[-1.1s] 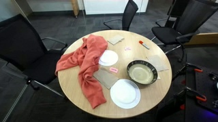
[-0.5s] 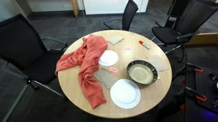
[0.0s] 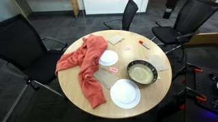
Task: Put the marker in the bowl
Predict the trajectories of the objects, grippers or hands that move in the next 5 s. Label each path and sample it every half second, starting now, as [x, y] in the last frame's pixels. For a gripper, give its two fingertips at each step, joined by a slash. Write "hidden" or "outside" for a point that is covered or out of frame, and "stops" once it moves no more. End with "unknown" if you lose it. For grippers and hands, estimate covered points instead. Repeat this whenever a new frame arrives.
gripper: [170, 10]/[165, 17] [170, 11]/[162, 15] [171, 19]/[162, 22] [171, 21]/[163, 24] [169, 24]/[160, 27] [161, 32]/[153, 34] [155, 37]/[147, 40] [152, 40]/[145, 42] [150, 41]/[143, 44] [148, 43]/[143, 44] [146, 43]/[144, 44]

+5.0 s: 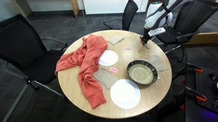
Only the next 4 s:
marker with red cap: [145, 44] [145, 43] [146, 41] [146, 42] [147, 52] [148, 61] [143, 66] [141, 76] [140, 76]
gripper: [146, 43]/[144, 44] [144, 40]/[143, 41] [144, 37]/[142, 38] [146, 40]/[145, 42] [147, 51]/[145, 53] [147, 60]/[146, 62] [142, 65]/[141, 67] [139, 64]/[138, 69] [139, 61]/[136, 70]

